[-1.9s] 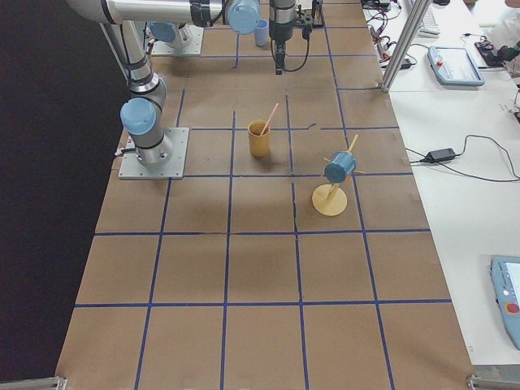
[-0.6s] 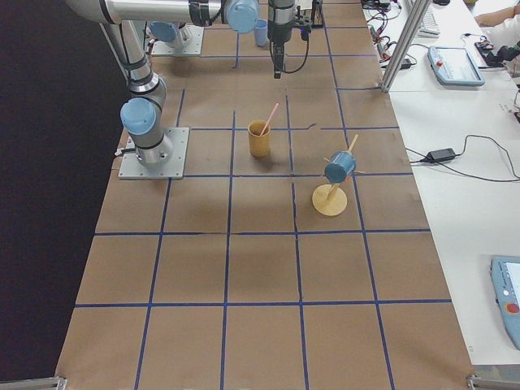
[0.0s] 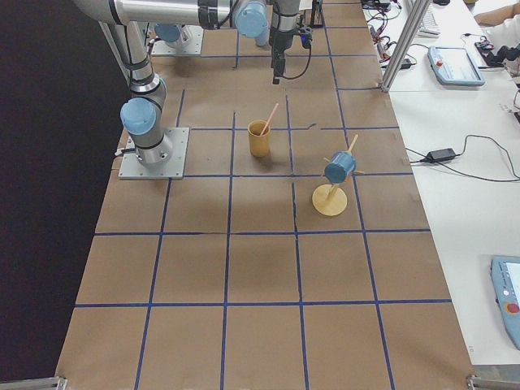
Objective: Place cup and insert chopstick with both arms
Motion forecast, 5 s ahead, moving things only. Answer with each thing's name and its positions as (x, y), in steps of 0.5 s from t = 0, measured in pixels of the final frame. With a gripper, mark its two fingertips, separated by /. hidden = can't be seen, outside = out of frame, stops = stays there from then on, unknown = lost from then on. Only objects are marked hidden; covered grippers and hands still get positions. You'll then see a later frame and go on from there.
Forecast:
pink chopstick: (266, 127) (266, 127) (266, 127) (266, 127) (266, 127) (266, 127) (265, 127) (265, 127) (264, 127) (266, 125) (274, 117)
light blue cup: (261, 32) hidden hidden hidden hidden hidden (284, 76) stops
robot's left gripper: outside outside (269, 2)/(271, 11) (262, 11)/(264, 20) (258, 18)/(259, 27) (258, 22)/(258, 27) (262, 23)/(262, 23) (275, 28)/(275, 29) (281, 53)/(282, 54) (280, 65)/(280, 66) (279, 67)/(280, 70)
robot's right gripper: (274, 69)/(276, 84) (278, 73)/(284, 88) (274, 79)/(284, 95) (273, 86)/(283, 101) (270, 96)/(281, 111) (271, 99)/(281, 114) (271, 102)/(279, 113) (272, 106)/(275, 110) (270, 108)/(271, 109) (272, 108)/(273, 109) (280, 100)/(281, 101)

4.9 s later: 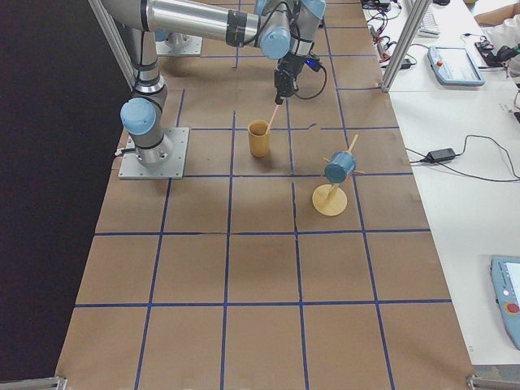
pink chopstick: (271, 123) (282, 101) (292, 80) (295, 61) (296, 47) (293, 50) (291, 53) (289, 58) (289, 64) (287, 67) (286, 68)
robot's left gripper: (279, 67)/(279, 68) (283, 54)/(289, 62) (291, 26)/(296, 35) outside/(288, 9) outside outside stops
robot's right gripper: (277, 104)/(278, 105) (290, 82)/(291, 83) (294, 58)/(295, 60) (296, 40)/(297, 42) (298, 21)/(299, 23) (297, 21)/(297, 22) (293, 29)/(293, 31) (290, 39)/(290, 41) (290, 45)/(290, 47) (290, 39)/(292, 51) (291, 29)/(294, 46)

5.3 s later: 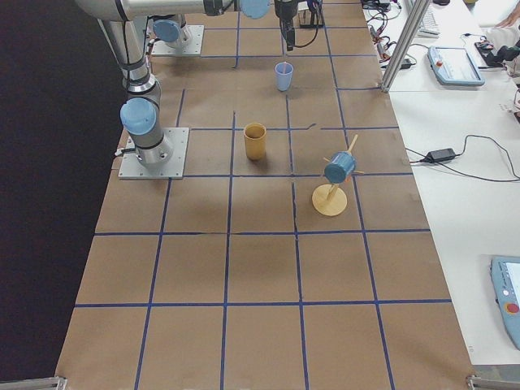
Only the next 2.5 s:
robot's right gripper: (286, 33)/(289, 50) (270, 42)/(273, 58) (265, 45)/(267, 61) (263, 44)/(262, 60) stops

